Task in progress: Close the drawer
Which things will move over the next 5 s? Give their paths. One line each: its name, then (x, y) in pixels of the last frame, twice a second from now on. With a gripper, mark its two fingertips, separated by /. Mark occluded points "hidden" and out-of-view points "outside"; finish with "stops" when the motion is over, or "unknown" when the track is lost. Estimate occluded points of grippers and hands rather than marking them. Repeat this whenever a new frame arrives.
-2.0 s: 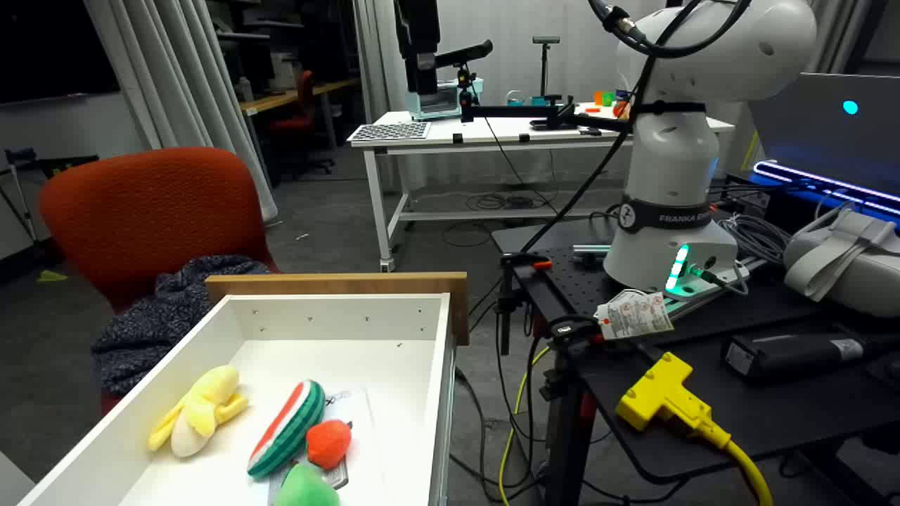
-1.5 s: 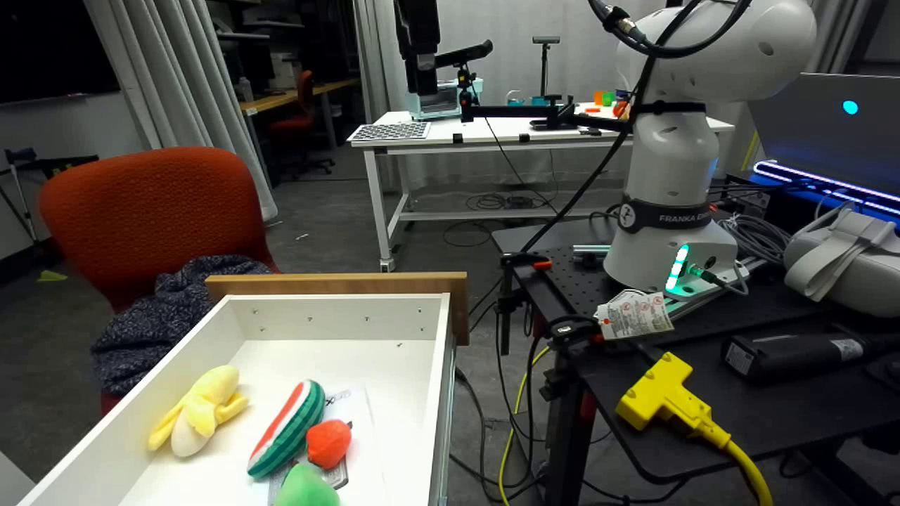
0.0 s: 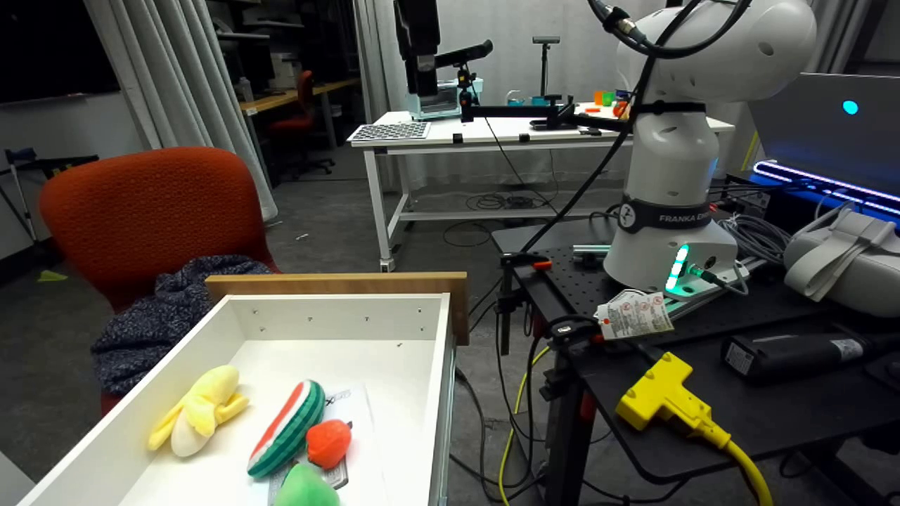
gripper: (416, 91)/(426, 95) (416, 92)/(425, 98) (413, 95)/(422, 102) (381, 125)/(377, 138) (377, 152)/(370, 168) (377, 156)/(370, 174) (364, 188)/(355, 209) (351, 210)/(341, 232) (341, 229)/(332, 250) (332, 259)/(329, 267) (320, 281)/(320, 282)

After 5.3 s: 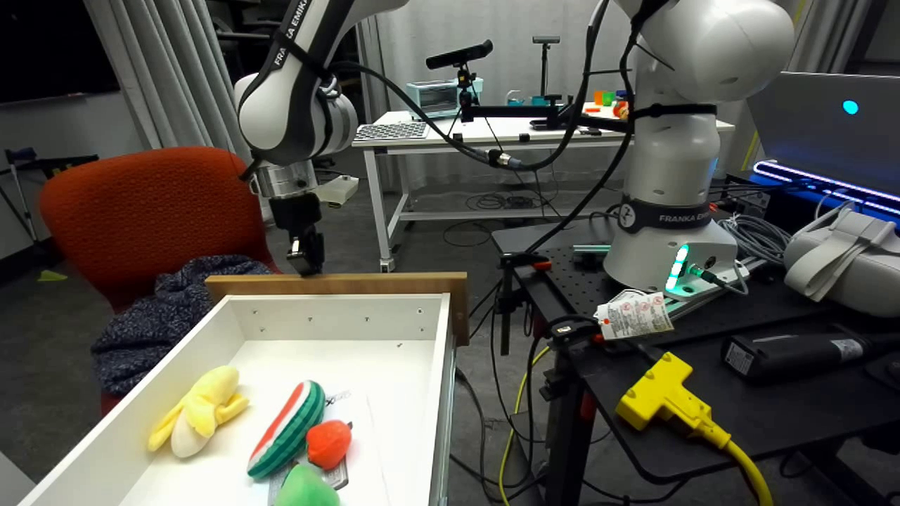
white drawer with wooden front: (288, 399) (280, 414) (271, 430) (262, 446) (254, 462) (247, 476) (231, 490) (186, 501) hidden hidden hidden
gripper: (320, 289)/(320, 289) (314, 302)/(314, 302) (313, 328)/(313, 328) (311, 355)/(311, 355) (301, 389)/(301, 389) (289, 426)/(289, 426) (267, 461)/(267, 461) (226, 498)/(226, 499) outside outside outside

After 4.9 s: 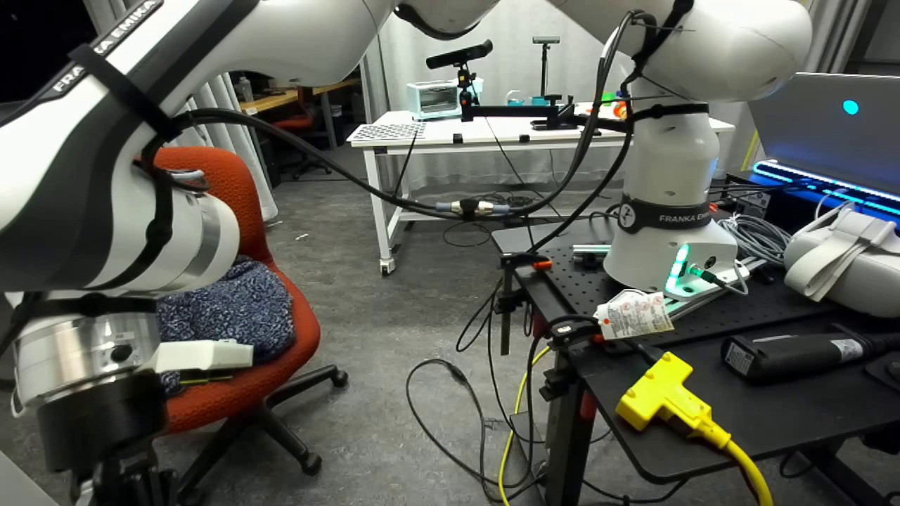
gripper: outside outside outside (225, 454)/(225, 455) (279, 341)/(280, 341) (290, 251)/(305, 259) (290, 159)/(331, 178) (305, 108)/(350, 124) stops

